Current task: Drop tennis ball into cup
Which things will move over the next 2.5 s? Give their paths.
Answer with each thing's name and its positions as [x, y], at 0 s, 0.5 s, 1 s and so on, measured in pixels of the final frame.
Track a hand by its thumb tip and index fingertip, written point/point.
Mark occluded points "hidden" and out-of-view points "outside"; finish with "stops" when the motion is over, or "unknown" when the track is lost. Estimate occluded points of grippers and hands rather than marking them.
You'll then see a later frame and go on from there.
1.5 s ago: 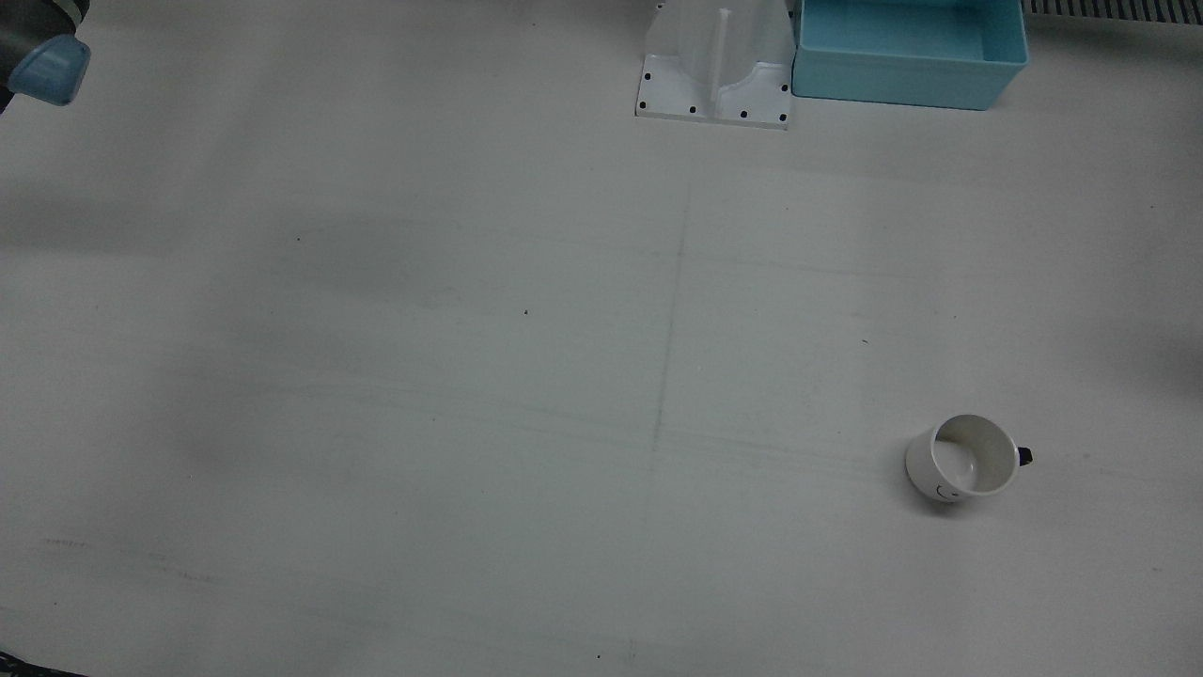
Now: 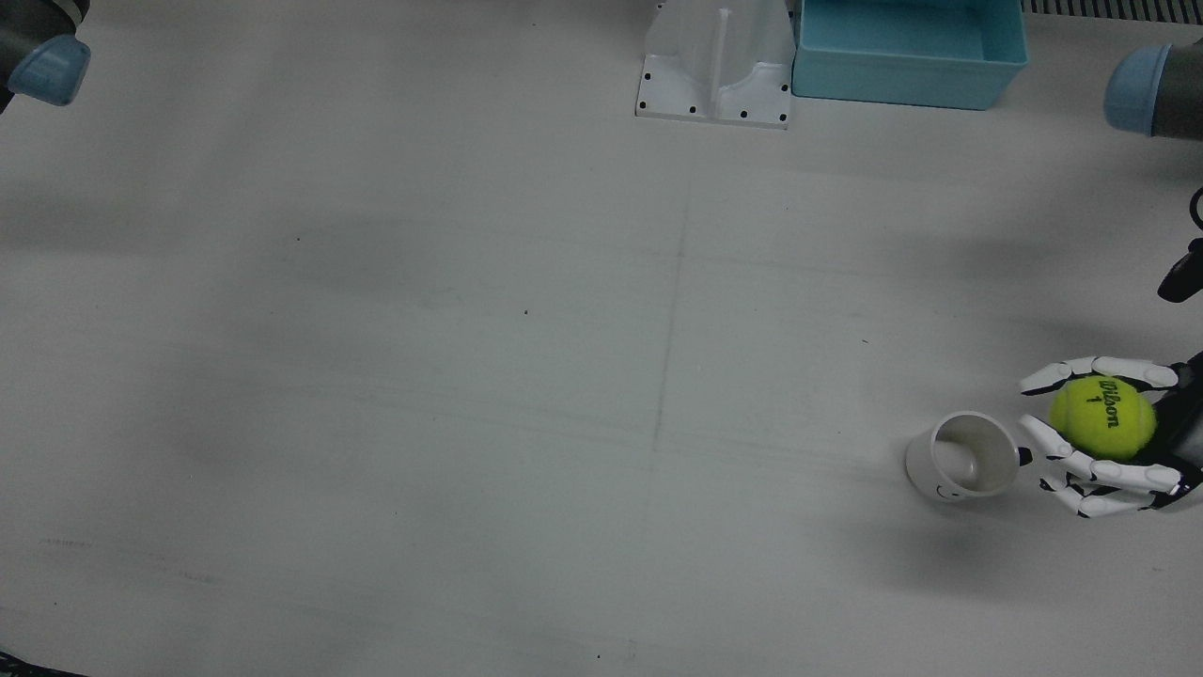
yellow tennis ball: [1101, 418] [1062, 401] [1019, 427] [975, 454] [964, 461] [964, 461]
robot hand: [1023, 387]/[1023, 418] [989, 370]/[983, 404] [997, 355]/[999, 469] [1005, 340]/[1015, 533] outside outside

